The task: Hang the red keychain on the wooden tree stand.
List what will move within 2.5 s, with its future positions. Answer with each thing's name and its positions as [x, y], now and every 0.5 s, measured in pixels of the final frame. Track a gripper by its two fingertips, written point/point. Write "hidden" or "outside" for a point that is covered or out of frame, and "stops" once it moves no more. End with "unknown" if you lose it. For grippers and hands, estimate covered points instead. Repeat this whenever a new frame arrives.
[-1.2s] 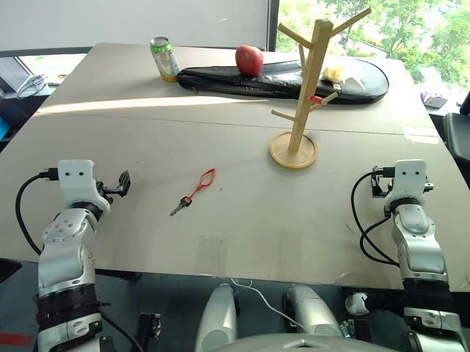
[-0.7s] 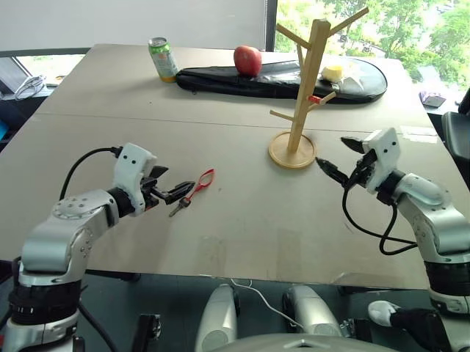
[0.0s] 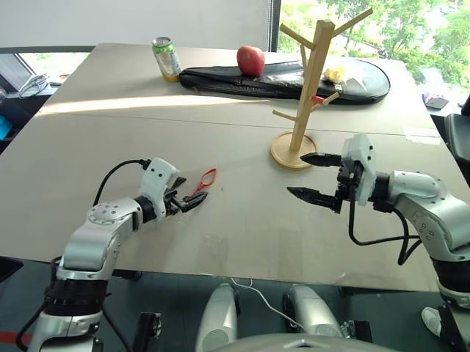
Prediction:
key with red loop keychain: [194, 191] [213, 173] [238, 150] [309, 113] [324, 112] [315, 111]
left gripper: [187, 179]/[208, 193] [210, 168]/[218, 175] [232, 152]/[234, 155] [301, 113]/[304, 117] [316, 112]/[318, 117] [308, 111]/[311, 114]
right gripper: [300, 158]/[286, 188] [315, 153]/[296, 182] [334, 145]/[308, 170] [357, 125]/[319, 145] [365, 126]/[325, 145] [365, 130]/[326, 148]

